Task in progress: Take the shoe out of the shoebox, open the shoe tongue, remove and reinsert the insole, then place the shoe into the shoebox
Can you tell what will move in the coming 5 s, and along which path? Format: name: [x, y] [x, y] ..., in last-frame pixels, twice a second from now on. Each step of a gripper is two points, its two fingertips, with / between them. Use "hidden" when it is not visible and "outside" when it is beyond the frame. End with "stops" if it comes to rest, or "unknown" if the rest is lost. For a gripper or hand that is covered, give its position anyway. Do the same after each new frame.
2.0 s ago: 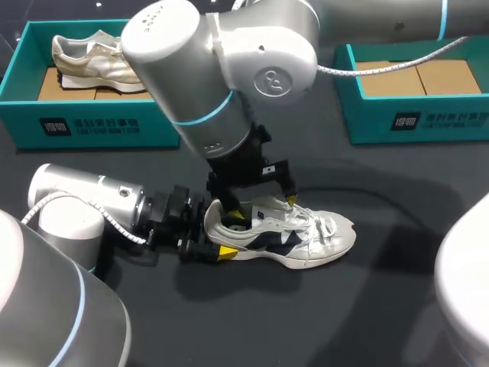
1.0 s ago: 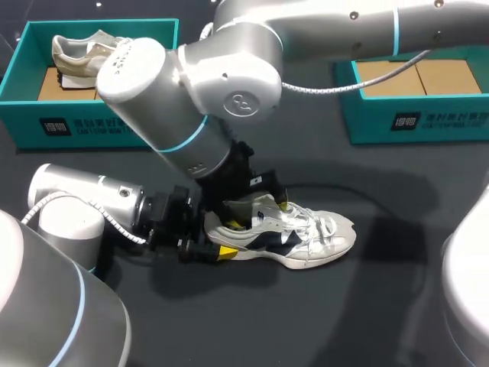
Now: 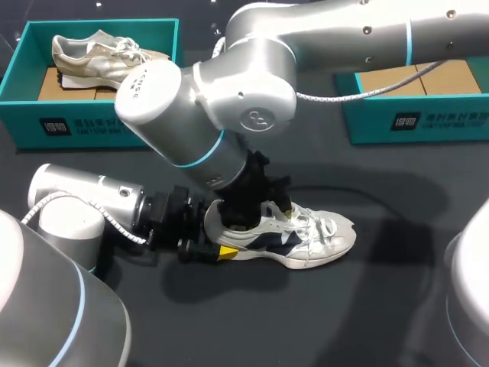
robot's right gripper: [268, 226]/[286, 219] [278, 223]/[285, 221] [295, 214]/[296, 214] [310, 215]/[311, 215] [331, 214]/[332, 213] [336, 220]/[354, 217] [338, 209]/[357, 204] [310, 180]/[325, 170] [277, 185]/[277, 185] [259, 198]/[259, 198] [259, 198]/[259, 197]

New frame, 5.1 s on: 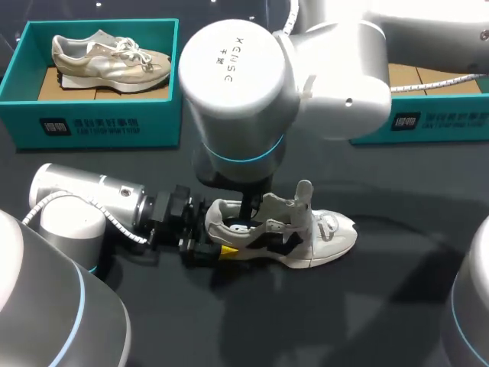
robot's right gripper: [257, 199]/[257, 199] [247, 213]/[247, 213] [250, 221]/[250, 220] [258, 224]/[258, 224] [276, 226]/[276, 224] [272, 230]/[273, 221] [267, 240]/[268, 229] [269, 243]/[270, 241] [272, 239]/[272, 238] [280, 231]/[280, 229] [276, 220]/[276, 218]

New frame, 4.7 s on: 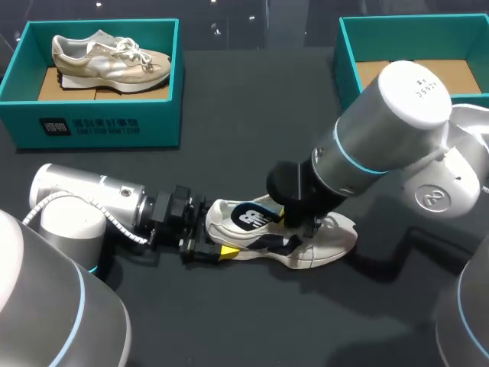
black insole with white logo: [287, 230] [278, 227] [259, 222] [258, 220] [257, 219] [256, 218] [249, 214] [243, 209] [239, 186] [239, 168] [252, 155]
robot's right gripper: [282, 227]/[282, 225] [268, 218]/[268, 217] [246, 214]/[245, 212] [248, 218]/[245, 203] [241, 215]/[237, 202] [234, 221]/[231, 211] [229, 219]/[229, 217] [218, 210]/[217, 208] [196, 171]/[195, 169] [219, 167]/[218, 165] [226, 143]/[225, 141]

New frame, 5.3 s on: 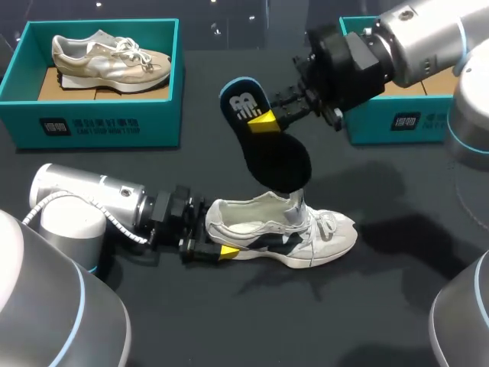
black insole with white logo: [267, 138] [291, 151] [314, 163] [337, 176] [344, 191] [341, 199] stops
robot's left gripper: [242, 220]/[238, 252] [242, 220]/[238, 252] [242, 220]/[238, 252] [242, 220]/[238, 252] [242, 220]/[238, 252] [242, 220]/[237, 252] [231, 218]/[228, 251] [221, 217]/[217, 250] [212, 205]/[207, 236] [212, 202]/[208, 234] [219, 197]/[217, 229]
robot's right gripper: [250, 129]/[249, 127] [281, 135]/[280, 133] [322, 133]/[322, 132] [326, 153]/[325, 151] [332, 170]/[332, 169] [329, 176]/[329, 175] stops

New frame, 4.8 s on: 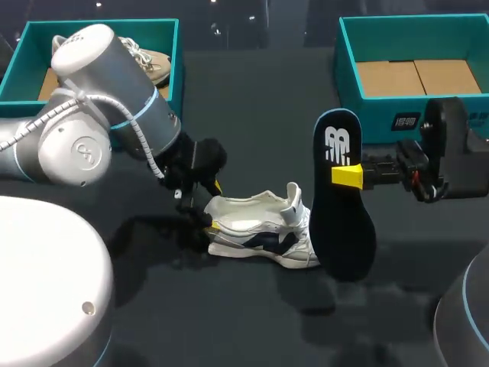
white and navy sneaker: [277, 232] [276, 232] [276, 232] [276, 232] [276, 232] [272, 228] [269, 223] [266, 221] [264, 217] [261, 218] [264, 225]
robot's left gripper: [216, 198]/[215, 230] [221, 199]/[217, 232] [232, 190]/[228, 224] [255, 181]/[252, 216] [265, 195]/[264, 220] [267, 212]/[266, 215] [266, 209]/[266, 210] [264, 201]/[263, 202] [264, 195]/[262, 195] [271, 200]/[269, 200] [274, 209]/[272, 209]

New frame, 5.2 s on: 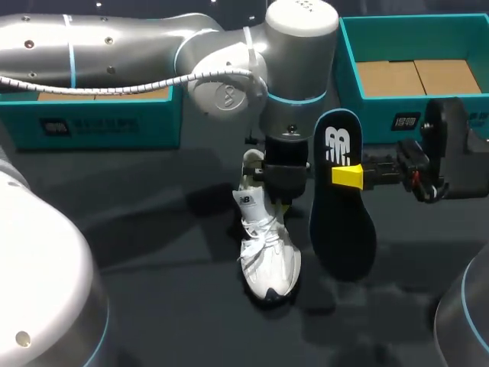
black insole with white logo: [342, 199] [342, 199] [342, 199] [342, 199] [342, 199] [342, 199] [342, 199] [342, 199] [374, 164] [370, 151] [360, 139]
robot's left gripper: [277, 212]/[276, 212] [286, 220]/[284, 220] [309, 206]/[284, 208] [309, 172]/[266, 182] [321, 145]/[282, 166] [316, 138]/[282, 166] [319, 104]/[296, 140] [299, 92]/[288, 130] [287, 90]/[280, 128] stops
robot's right gripper: [330, 177]/[330, 176] [330, 177]/[330, 176] [330, 177]/[330, 176] [330, 177]/[330, 176] [330, 177]/[330, 176] [330, 177]/[330, 176] [330, 177]/[330, 176] [330, 177]/[330, 176] [364, 136]/[363, 135] [358, 120]/[357, 120] [343, 101]/[342, 102]

